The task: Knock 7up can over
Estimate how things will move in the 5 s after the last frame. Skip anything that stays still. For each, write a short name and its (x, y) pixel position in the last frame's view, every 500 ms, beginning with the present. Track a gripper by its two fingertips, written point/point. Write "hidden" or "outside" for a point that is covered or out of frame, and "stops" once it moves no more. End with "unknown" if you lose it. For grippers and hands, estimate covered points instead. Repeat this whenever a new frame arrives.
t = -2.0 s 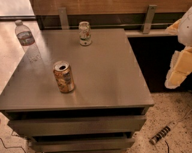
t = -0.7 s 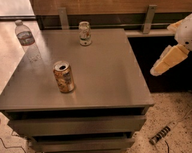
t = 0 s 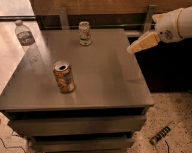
robot gripper with yellow fingers: (129, 50)/(153, 17) (125, 45)/(149, 13) (121, 41)/(145, 11) (116, 38)/(140, 10) (111, 37)/(132, 13) (104, 37)/(123, 16) (97, 38)/(114, 19) (93, 38)/(109, 19) (89, 38)/(104, 20) (87, 38)/(101, 21) (83, 39)/(98, 22)

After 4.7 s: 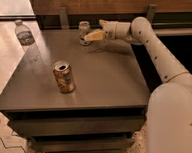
white and green 7up can: (85, 33) (85, 33) (85, 33) (85, 34) (84, 34) (85, 34) (87, 32) (90, 31) (92, 30) (94, 33) (94, 36)
robot gripper with yellow fingers: (85, 38)/(100, 21) (82, 39)/(97, 22) (80, 36)/(91, 25) (79, 34)/(86, 27) (78, 33)/(84, 27) (79, 33)/(85, 27) (81, 33)/(87, 26) (84, 32)/(89, 25) (85, 32)/(90, 26) (87, 35)/(92, 29) (87, 39)/(91, 33)

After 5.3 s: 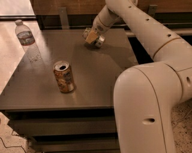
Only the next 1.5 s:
robot gripper with yellow fingers: (87, 42)/(91, 35) (85, 45)/(90, 38) stops

